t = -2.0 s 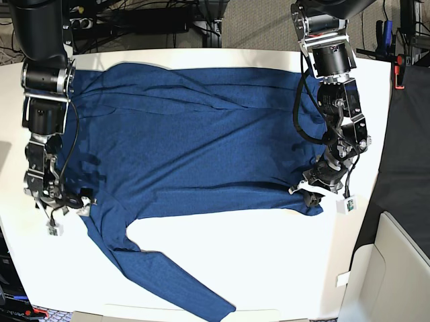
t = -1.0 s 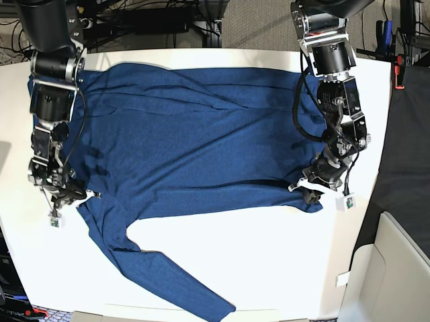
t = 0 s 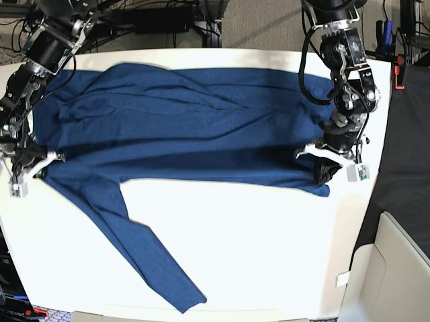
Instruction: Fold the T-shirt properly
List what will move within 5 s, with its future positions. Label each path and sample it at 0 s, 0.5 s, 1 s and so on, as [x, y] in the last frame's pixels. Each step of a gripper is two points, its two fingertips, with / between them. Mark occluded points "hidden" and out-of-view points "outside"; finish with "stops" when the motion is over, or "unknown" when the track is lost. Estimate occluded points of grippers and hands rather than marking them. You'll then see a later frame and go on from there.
blue long-sleeved T-shirt: [175, 140] [168, 137] [162, 134] [157, 132] [157, 132] [157, 132] [157, 132] [157, 132] [162, 129] [171, 120] [175, 117]
robot's left gripper: [319, 180]/[318, 180] [320, 148]/[319, 148] [318, 135]/[317, 135] [322, 123]/[312, 125] [340, 146]/[325, 151] [337, 156]/[321, 162] [336, 156]/[320, 161] [336, 156]/[321, 162] [336, 155]/[321, 160] [336, 155]/[321, 160] [330, 138]/[315, 144]
robot's right gripper: [46, 169]/[44, 169] [37, 144]/[34, 144] [37, 130]/[33, 130] [37, 148]/[24, 148] [53, 189]/[40, 189] [100, 222]/[77, 225] [104, 207]/[83, 206] [107, 202]/[104, 202] [122, 202]/[119, 203] [151, 146]/[149, 147] [201, 109]/[200, 111]

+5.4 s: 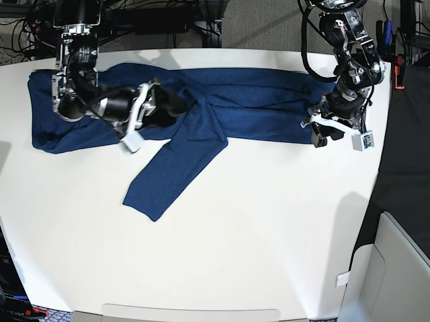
blue long-sleeved T-shirt: [178, 115] [178, 115] [178, 115] [178, 115] [178, 114] [178, 112] [178, 109] stops
robot's left gripper: [330, 138]/[315, 143] [325, 137]/[310, 142] [325, 134]/[310, 139] [326, 134]/[311, 140] [326, 135]/[311, 140] [339, 135]/[324, 141] [348, 132]/[334, 139] [374, 115]/[361, 124] [374, 116]/[362, 125] [368, 113]/[355, 122] [348, 123]/[330, 128]
robot's right gripper: [184, 103]/[174, 114] [138, 171]/[122, 178] [143, 199]/[126, 204] [150, 207]/[134, 208] [155, 196]/[139, 199] [174, 182]/[172, 183] [250, 171]/[248, 173] [306, 125]/[305, 127] [313, 122]/[310, 128] [291, 150]/[283, 163] [180, 160]/[170, 171]

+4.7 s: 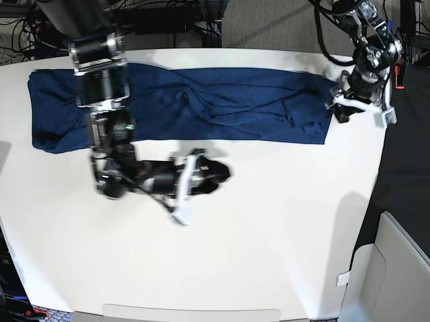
blue long-sleeved T-shirt: [176, 106] [176, 106] [176, 106] [176, 106] [175, 106] [182, 107] [193, 110] [176, 109] [162, 107] stops
robot's left gripper: [353, 112]/[338, 120] [351, 122]/[333, 127] [354, 112]/[334, 118] [334, 111]/[319, 119] [307, 107]/[292, 111] [322, 114]/[319, 116] [334, 139]/[330, 140] [242, 133]/[238, 133] [212, 123]/[206, 122] [240, 131]/[224, 129] [268, 120]/[253, 117]
robot's right gripper: [230, 167]/[220, 177] [168, 151]/[158, 163] [127, 150]/[116, 159] [126, 147]/[114, 157] [126, 146]/[114, 155] [126, 146]/[114, 155] [127, 143]/[115, 152] [117, 142]/[105, 150] [113, 140]/[101, 148] [113, 140]/[101, 148] [98, 126]/[86, 134]

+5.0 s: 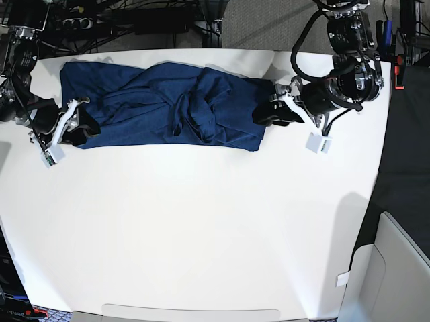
robot's left gripper: [268, 120]/[253, 117] [228, 105]/[213, 101] [235, 99]/[221, 97] [208, 81]/[195, 76] [186, 99]/[181, 93] [216, 110]/[211, 106] [276, 119]/[270, 117] [279, 114]/[273, 113] [272, 112]/[266, 110] stops
robot's right gripper: [98, 126]/[86, 134] [102, 127]/[89, 134] [102, 128]/[90, 135] [102, 128]/[90, 135] [101, 131]/[89, 138] [101, 132]/[88, 139] [88, 124]/[74, 133] [87, 107]/[73, 116] [79, 102]/[51, 113] [95, 108]/[70, 113] [113, 96]/[94, 106]

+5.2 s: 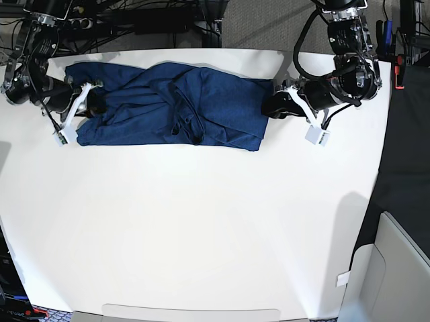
blue long-sleeved T-shirt: [167, 107] [163, 107] [158, 107] [156, 107] [157, 107] [160, 107] [158, 109] [152, 112] [155, 114] [173, 116] [195, 117]
robot's left gripper: [270, 112]/[264, 111] [270, 112]/[265, 111] [270, 112]/[264, 110] [270, 112]/[264, 110] [270, 111]/[264, 110] [270, 112]/[264, 110] [270, 112]/[264, 110] [273, 112]/[267, 110] [273, 112]/[267, 110] [266, 106]/[261, 105] [261, 98]/[256, 98]
robot's right gripper: [104, 105]/[100, 107] [53, 119]/[51, 119] [73, 115]/[71, 115] [82, 106]/[61, 113] [84, 104]/[62, 110] [108, 105]/[87, 111] [93, 113]/[91, 113] [73, 127]/[70, 127] [135, 122]/[133, 123] [176, 125]/[174, 126] [200, 129]/[198, 132]

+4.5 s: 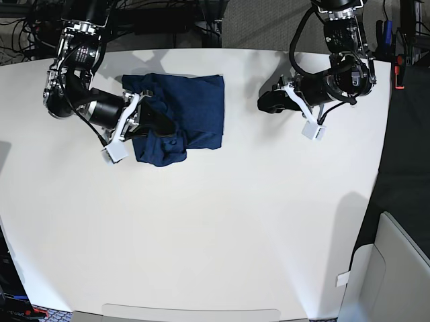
blue long-sleeved T-shirt: [173, 116] [195, 117] [203, 115] [206, 114] stops
robot's left gripper: [266, 106]/[261, 105] [261, 98]/[256, 98] [238, 92]/[235, 91] [239, 95]/[236, 94] [260, 101]/[257, 101] [269, 111]/[265, 110] [242, 111]/[238, 109] [223, 131]/[216, 124] [208, 133]/[194, 119] [207, 146]/[192, 132] [199, 137]/[185, 122]
robot's right gripper: [176, 125]/[174, 126] [200, 129]/[198, 132] [222, 124]/[220, 126] [240, 109]/[237, 112] [234, 104]/[224, 117] [179, 137]/[167, 149] [151, 144]/[148, 146] [149, 137]/[144, 141] [133, 136]/[128, 138] [128, 128]/[123, 130] [125, 130]/[120, 132]

